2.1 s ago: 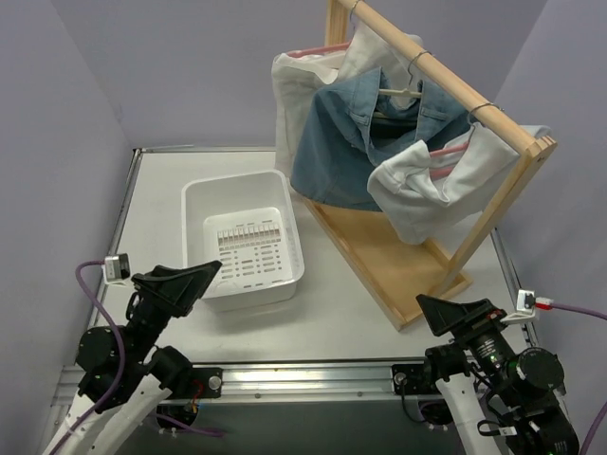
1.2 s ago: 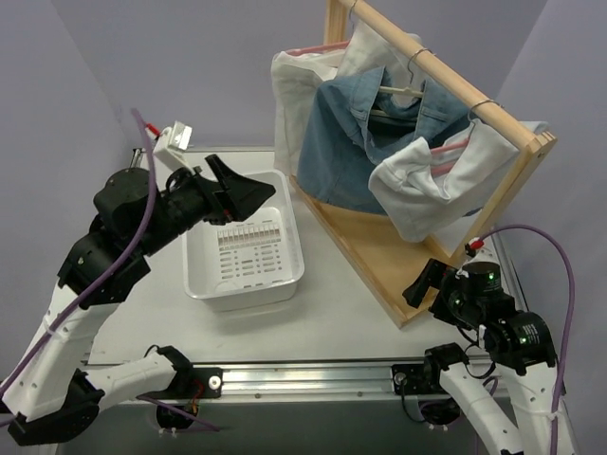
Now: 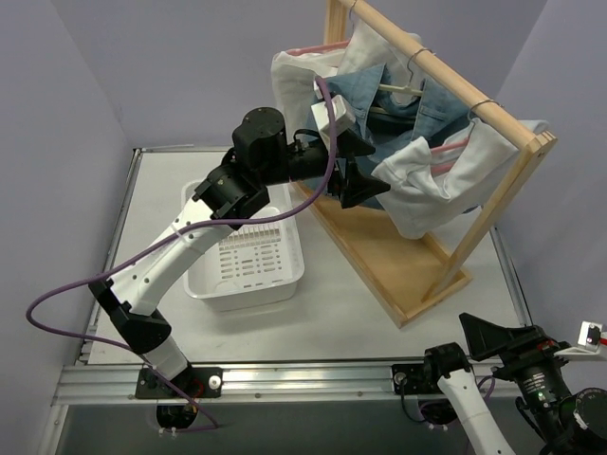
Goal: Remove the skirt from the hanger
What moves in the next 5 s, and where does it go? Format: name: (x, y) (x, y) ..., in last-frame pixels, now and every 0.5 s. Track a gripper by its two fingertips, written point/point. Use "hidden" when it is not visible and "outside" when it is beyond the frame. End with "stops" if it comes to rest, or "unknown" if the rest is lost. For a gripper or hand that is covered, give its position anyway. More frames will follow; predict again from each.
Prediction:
white denim skirt: (447, 178) (453, 181) (462, 182) (431, 170) (381, 217) (350, 241) (350, 245) (348, 247) (343, 251) (343, 256) (346, 258)
pink hanger: (463, 150) (466, 150) (470, 149) (442, 144) (392, 193) (368, 217) (368, 220) (367, 222) (362, 226) (362, 231) (364, 233)
robot's left gripper: (375, 151)/(391, 187) (394, 173)/(399, 182) (394, 170)/(395, 171) (371, 160)/(372, 162) (328, 204)/(329, 205) (313, 226)/(314, 227) (313, 227)/(315, 228) (315, 228)/(317, 229) (311, 233)/(313, 235) stops
robot's right gripper: (464, 315)/(488, 325) (469, 314)/(491, 326) (468, 310)/(491, 323) (467, 307)/(491, 319) (438, 275)/(474, 281) (417, 245)/(448, 245) (394, 255)/(420, 252) (391, 262)/(421, 258) (399, 245)/(434, 246) (381, 232)/(410, 230) (355, 220)/(383, 218)

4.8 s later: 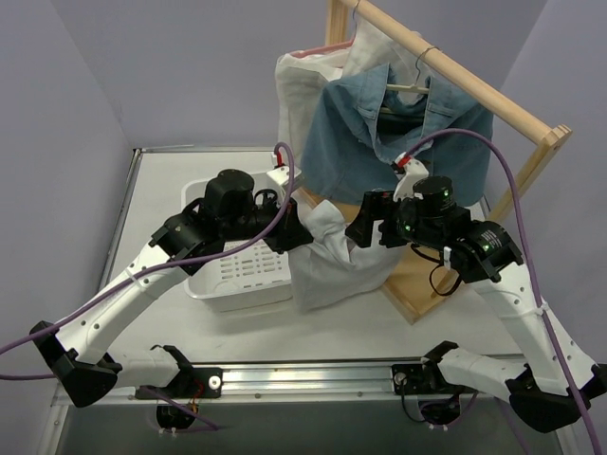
white denim skirt: (344, 257) (348, 259) (346, 262) (343, 265) (341, 269) (340, 277) (341, 277) (346, 276) (347, 271) (344, 276) (349, 270)
pink hanger: (362, 232) (366, 235) (365, 238) (364, 240) (361, 246) (355, 254) (357, 256) (363, 256) (375, 254) (374, 244) (371, 236)
robot's left gripper: (311, 237)/(312, 238) (312, 239)/(313, 240) (314, 236)/(315, 237) (307, 229)/(320, 247) (309, 230)/(324, 248) (303, 216)/(310, 221) (309, 219)/(323, 231) (315, 227)/(315, 227) (299, 227)/(299, 227) (297, 251)/(297, 251) (299, 262)/(299, 262)
robot's right gripper: (349, 230)/(377, 226) (356, 213)/(382, 214) (355, 212)/(365, 213) (357, 220)/(357, 220) (352, 226)/(352, 226) (355, 234)/(355, 234) (359, 235)/(359, 235) (365, 236)/(365, 236) (377, 235)/(377, 235) (381, 225)/(381, 225) (379, 217)/(379, 217)

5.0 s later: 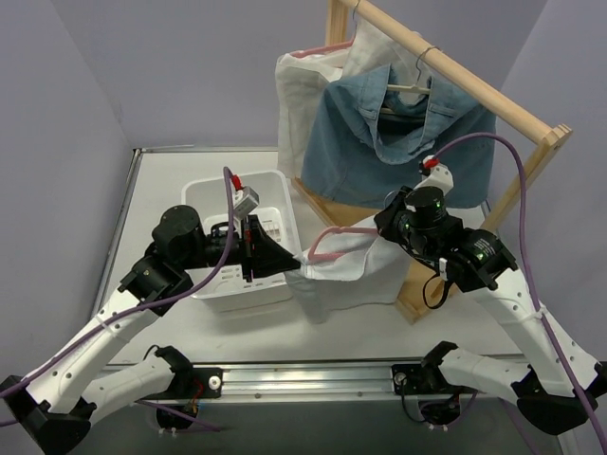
white denim skirt: (349, 269) (339, 270) (293, 281) (269, 207) (256, 189) (229, 187) (238, 232) (251, 250) stops
pink hanger: (371, 235) (353, 233) (370, 232) (387, 241) (386, 240) (383, 240) (376, 243) (367, 249) stops
robot's left gripper: (300, 262)/(300, 262) (312, 250)/(312, 250) (304, 204)/(304, 204) (243, 119)/(244, 119) (226, 102)/(227, 102) (204, 92)/(204, 92) (254, 186)/(254, 186) (257, 178)/(279, 177) (300, 197)/(311, 218) (316, 233)/(324, 258) (325, 252)/(331, 263)
robot's right gripper: (378, 216)/(378, 216) (351, 206)/(351, 206) (367, 200)/(367, 200) (388, 211)/(388, 211) (386, 212)/(386, 212) (381, 216)/(381, 216) (377, 218)/(377, 218) (369, 224)/(369, 224) (375, 229)/(375, 229) stops

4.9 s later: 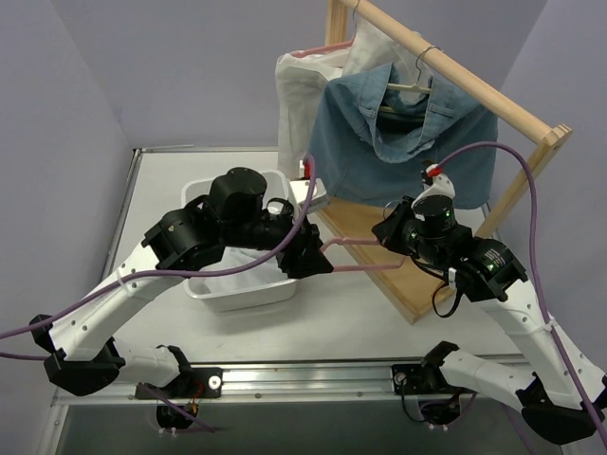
pink hanger: (372, 250) (380, 221) (400, 179) (422, 141) (460, 152) (467, 155) (489, 144) (478, 159) stops
robot's left gripper: (324, 249)/(333, 269) (321, 245)/(322, 246) (328, 220)/(329, 221) (360, 163)/(361, 164) (400, 169)/(401, 171) (408, 174)/(409, 175) (395, 171)/(414, 197) (318, 99)/(347, 133) (295, 95)/(314, 128) (317, 93)/(330, 124) (327, 76)/(341, 107)
robot's right gripper: (376, 228)/(376, 228) (368, 229)/(393, 235) (409, 241)/(409, 241) (409, 245)/(409, 245) (410, 244)/(410, 244) (408, 244)/(408, 244) (403, 245)/(403, 245) (408, 248)/(408, 248) (408, 248)/(408, 248) (408, 249)/(408, 249) (402, 246)/(402, 246)

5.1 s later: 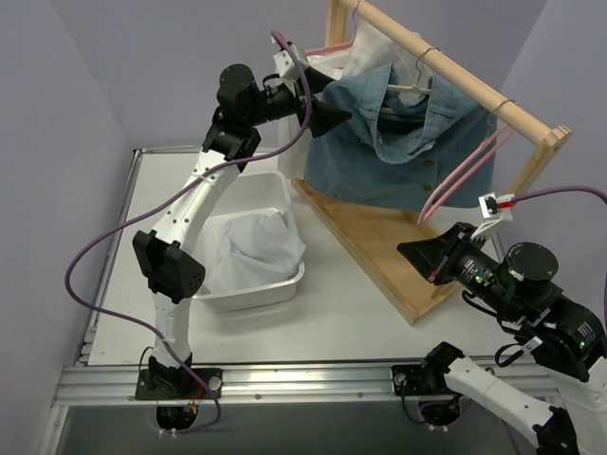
blue denim skirt: (400, 143) (414, 155) (393, 159) (392, 157) (397, 153) (395, 156) (367, 170) (358, 200) (349, 229) (341, 252) (340, 255)
cream hanger: (411, 98) (427, 107) (423, 114) (417, 107) (411, 98) (404, 103) (378, 125) (374, 161) (371, 198) (368, 227) (368, 232)
robot's left gripper: (339, 82)/(353, 112) (376, 116)/(382, 130) (371, 120)/(372, 121) (372, 114)/(373, 115) (360, 100)/(361, 101) (348, 108)/(348, 109) (324, 136)/(324, 136) (317, 194)/(318, 195) (321, 218)/(322, 219) (322, 223)/(323, 224) (324, 227)/(325, 228)
robot's right gripper: (399, 245)/(399, 245) (401, 245)/(401, 245) (404, 246)/(404, 246) (409, 248)/(409, 248) (410, 249)/(410, 249) (409, 247)/(409, 247) (397, 239)/(397, 239) (370, 230)/(371, 230) (364, 216)/(369, 217) (374, 210)/(381, 212) (368, 212)/(372, 213)

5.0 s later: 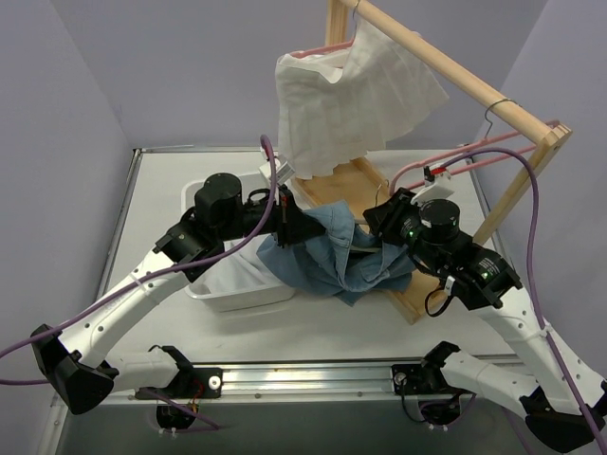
blue denim skirt: (340, 255) (338, 257) (339, 256) (344, 257) (355, 259) (349, 252) (336, 238) (330, 238) (320, 233) (316, 215) (316, 201)
cream hanger: (368, 232) (367, 240) (370, 240) (379, 244) (392, 249) (393, 249) (405, 256) (412, 273) (378, 274) (355, 270) (343, 258)
robot's left gripper: (324, 227)/(325, 228) (319, 226)/(329, 237) (313, 218)/(330, 237) (297, 226)/(314, 244) (300, 239)/(301, 240) (278, 208)/(278, 208) (269, 196)/(269, 196) (261, 209)/(261, 209) (278, 188)/(279, 189) (306, 161)/(306, 161) (302, 129)/(302, 130)
robot's right gripper: (368, 212)/(372, 213) (368, 218)/(368, 218) (372, 220)/(372, 220) (385, 223)/(385, 223) (403, 231)/(403, 231) (412, 236)/(412, 236) (415, 240)/(415, 240) (425, 247)/(425, 247) (378, 251)/(378, 251) (349, 249)/(349, 249) (366, 242)/(366, 242)

